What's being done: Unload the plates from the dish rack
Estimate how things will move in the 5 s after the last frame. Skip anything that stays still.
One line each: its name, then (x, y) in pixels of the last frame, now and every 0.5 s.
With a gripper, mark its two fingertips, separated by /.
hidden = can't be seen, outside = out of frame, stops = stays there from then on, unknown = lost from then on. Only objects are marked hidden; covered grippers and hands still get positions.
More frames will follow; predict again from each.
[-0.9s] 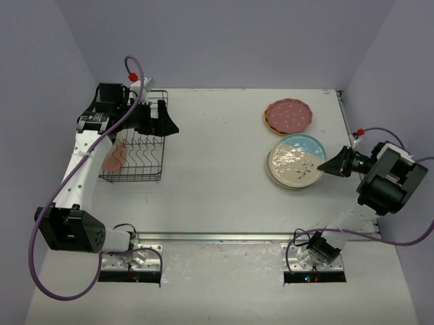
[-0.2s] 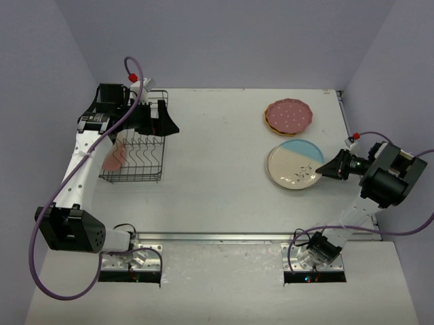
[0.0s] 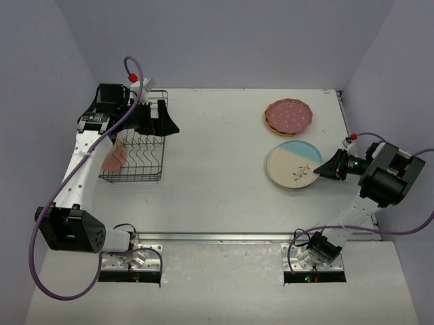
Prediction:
pink and cream plate: (105, 146) (105, 146) (105, 146) (105, 146) (107, 144) (112, 143) (105, 124) (133, 132) (199, 173) (208, 169) (239, 158)
robot's left gripper: (161, 127)/(178, 130) (154, 124)/(174, 128) (101, 113)/(128, 111) (88, 131)/(112, 129) (89, 136)/(109, 134) (109, 139)/(114, 138) (105, 132)/(107, 132) (113, 103)/(115, 104) (196, 158)/(196, 159) (202, 157)/(202, 158) (191, 140)/(201, 150)
robot's right gripper: (314, 172)/(314, 173) (314, 169)/(323, 176) (306, 159)/(325, 158) (285, 153)/(304, 145) (281, 156)/(300, 148) (279, 158)/(298, 150) (278, 157)/(297, 149) (271, 156)/(287, 149) (242, 163)/(247, 152) (225, 170)/(225, 169) (263, 157)/(264, 157)

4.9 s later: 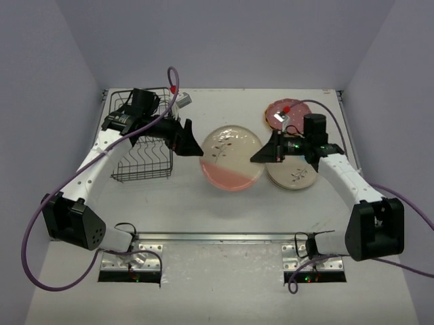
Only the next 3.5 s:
pink and cream plate: (232, 158) (287, 158) (303, 163) (297, 166) (296, 168) stops
robot's left gripper: (194, 142)/(203, 153) (185, 133)/(198, 143) (181, 134)/(195, 142) (179, 133)/(194, 141) (177, 133)/(192, 141) (175, 133)/(191, 141) (170, 134)/(187, 141) (143, 138)/(165, 146)
robot's right gripper: (251, 159)/(252, 159) (308, 166)/(308, 167) (314, 171)/(314, 173) (307, 173)/(308, 177) (304, 175)/(313, 185) (302, 176)/(315, 184) (302, 173)/(320, 178) (303, 163)/(323, 158)

